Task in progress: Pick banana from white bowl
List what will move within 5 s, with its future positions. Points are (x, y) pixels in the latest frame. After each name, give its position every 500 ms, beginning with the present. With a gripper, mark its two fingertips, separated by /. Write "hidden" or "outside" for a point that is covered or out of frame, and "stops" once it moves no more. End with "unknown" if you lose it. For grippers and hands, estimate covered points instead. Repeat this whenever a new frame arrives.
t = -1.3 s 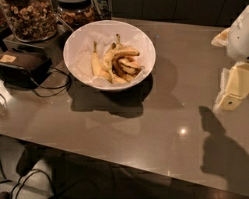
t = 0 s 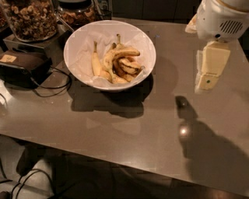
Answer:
white robot gripper with beige fingers: (203, 93)/(198, 87) (196, 86)/(192, 80) (176, 70)/(173, 65) (159, 62)/(156, 57) (148, 58)/(146, 53) (140, 56)/(138, 50) (131, 56)/(129, 48) (122, 56)/(121, 46) (121, 57)/(119, 46) (123, 58)/(121, 46) (125, 60)/(123, 48)

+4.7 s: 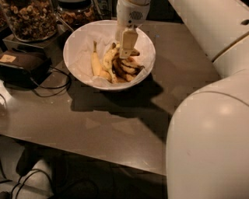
curved spotted yellow banana: (116, 59) (116, 59) (116, 59) (116, 61) (116, 61) (120, 57) (123, 53) (122, 53) (122, 53) (126, 56) (128, 59)
white robot gripper with beige fingers: (124, 59)/(122, 47) (126, 61)/(124, 48) (127, 63)/(125, 50) (128, 60)/(126, 52) (128, 59)/(126, 53) (132, 53)/(130, 46) (135, 47)/(133, 39) (135, 47)/(132, 39) (136, 46)/(133, 38) (140, 48)/(137, 40) (143, 51)/(140, 42)

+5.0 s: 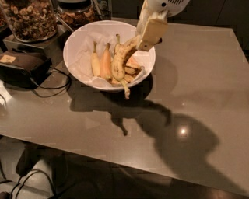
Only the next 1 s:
curved spotted yellow banana: (128, 59) (136, 68) (140, 76)
white robot gripper with beige fingers: (143, 51)/(140, 42) (152, 59)/(148, 50) (157, 67)/(153, 57)

